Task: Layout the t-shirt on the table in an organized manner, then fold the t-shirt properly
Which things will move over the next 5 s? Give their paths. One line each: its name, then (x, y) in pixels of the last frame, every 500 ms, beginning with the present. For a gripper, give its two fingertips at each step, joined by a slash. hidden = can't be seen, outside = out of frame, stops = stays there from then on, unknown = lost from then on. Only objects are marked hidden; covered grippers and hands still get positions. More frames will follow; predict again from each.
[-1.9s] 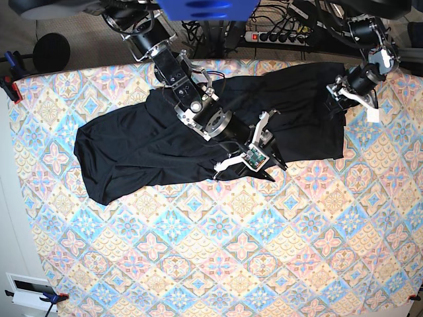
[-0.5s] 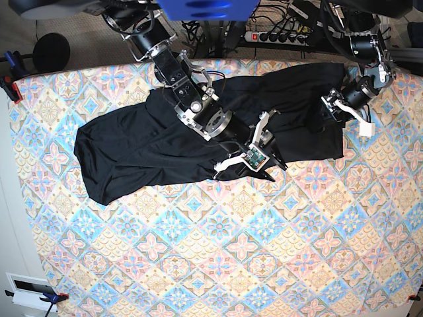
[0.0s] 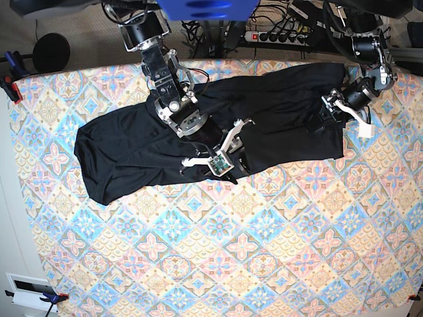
black t-shirt: (210, 131) (210, 131) (210, 131) (209, 131) (197, 134) (176, 138) (168, 140) stops
robot's left gripper: (313, 120)/(300, 124) (314, 116)/(307, 118) (307, 114)/(301, 115) (303, 115)/(302, 115) (263, 116)/(262, 116) (214, 151)/(214, 150) (181, 155)/(180, 154) (184, 165)/(175, 156) (163, 166)/(152, 160) (177, 181)/(168, 175) (223, 149)/(219, 145)
robot's right gripper: (233, 184)/(221, 190) (212, 194)/(200, 199) (211, 195)/(199, 199) (175, 204)/(163, 206) (91, 176)/(80, 173) (78, 165)/(68, 162) (78, 165)/(68, 162) (81, 159)/(70, 156) stops

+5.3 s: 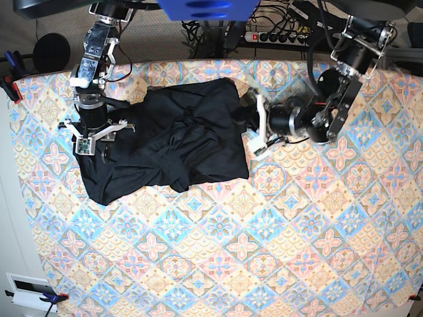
robot's left gripper: (238, 124)/(238, 124) (261, 106)/(260, 105) (223, 117)/(223, 116) (204, 131)/(204, 131) (179, 149)/(179, 148) (166, 146)/(166, 146) (155, 153)/(155, 153) (164, 143)/(164, 143) (186, 166)/(185, 166) (237, 155)/(236, 154) (242, 153)/(242, 152)
robot's right gripper: (91, 160)/(80, 158) (91, 160)/(80, 158) (91, 160)/(80, 158) (91, 160)/(80, 158) (94, 156)/(83, 154) (94, 156)/(83, 154) (94, 156)/(83, 154) (94, 156)/(83, 154) (95, 157)/(84, 155) (115, 163)/(103, 162) (189, 166)/(188, 167)

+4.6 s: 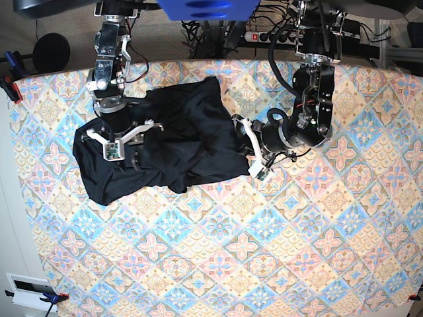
robot's left gripper: (235, 155)/(235, 155) (243, 154)/(243, 154) (254, 177)/(254, 177) (232, 167)/(231, 167) (240, 165)/(239, 165) stops
robot's right gripper: (123, 170)/(111, 170) (200, 163)/(200, 164) (210, 137)/(210, 137) (209, 132)/(209, 132) (199, 137)/(199, 137) (155, 176)/(155, 176) (145, 183)/(145, 183) (192, 158)/(192, 158) (195, 140)/(195, 140) (158, 145)/(158, 145) (110, 147)/(110, 147)

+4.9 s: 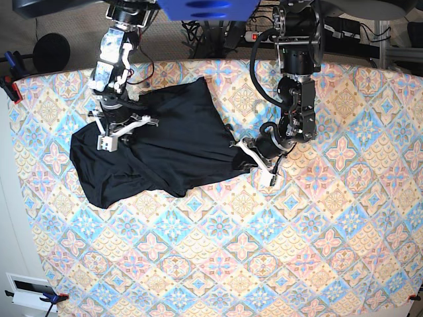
black t-shirt: (157, 145) (157, 144) (157, 144) (157, 143) (157, 143) (157, 143) (157, 143) (158, 143) (160, 143) (162, 143) (168, 141)
robot's right gripper: (116, 142)/(116, 142) (99, 158)/(95, 157) (66, 192)/(60, 186) (66, 174)/(63, 163) (50, 174)/(46, 163) (54, 170)/(48, 159) (67, 172)/(61, 162) (74, 173)/(69, 163) (87, 175)/(82, 168) (85, 177)/(84, 177) (97, 169)/(97, 168)

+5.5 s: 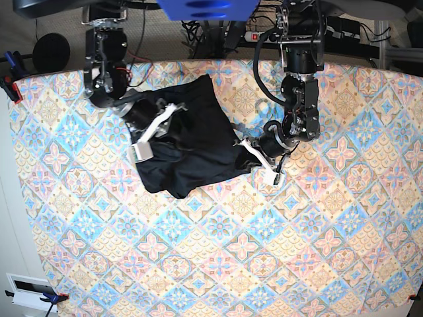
robot's right gripper: (179, 154)/(178, 154) (197, 140)/(196, 140) (211, 128)/(210, 129) (232, 123)/(223, 128) (240, 129)/(229, 136) (220, 138)/(210, 144) (217, 145)/(206, 152) (149, 162)/(149, 162) (158, 151)/(158, 151) (143, 148)/(143, 148) (164, 143)/(164, 143)

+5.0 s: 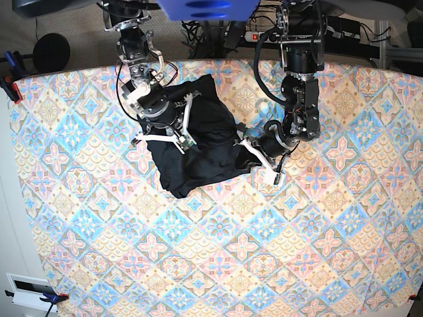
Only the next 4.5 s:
robot's left gripper: (246, 163)/(246, 163) (246, 163)/(246, 163) (246, 163)/(246, 163) (247, 163)/(247, 163) (254, 163)/(254, 163) (280, 163)/(280, 163) (281, 160)/(281, 160) (272, 168)/(272, 168) (240, 169)/(240, 168) (222, 178)/(221, 178)
robot's right gripper: (164, 143)/(164, 143) (184, 140)/(184, 141) (190, 165)/(190, 165) (218, 165)/(218, 165) (239, 195)/(239, 195) (160, 205)/(160, 205) (101, 164)/(101, 164) (92, 132)/(92, 132) (102, 112)/(102, 112) (118, 111)/(118, 111)

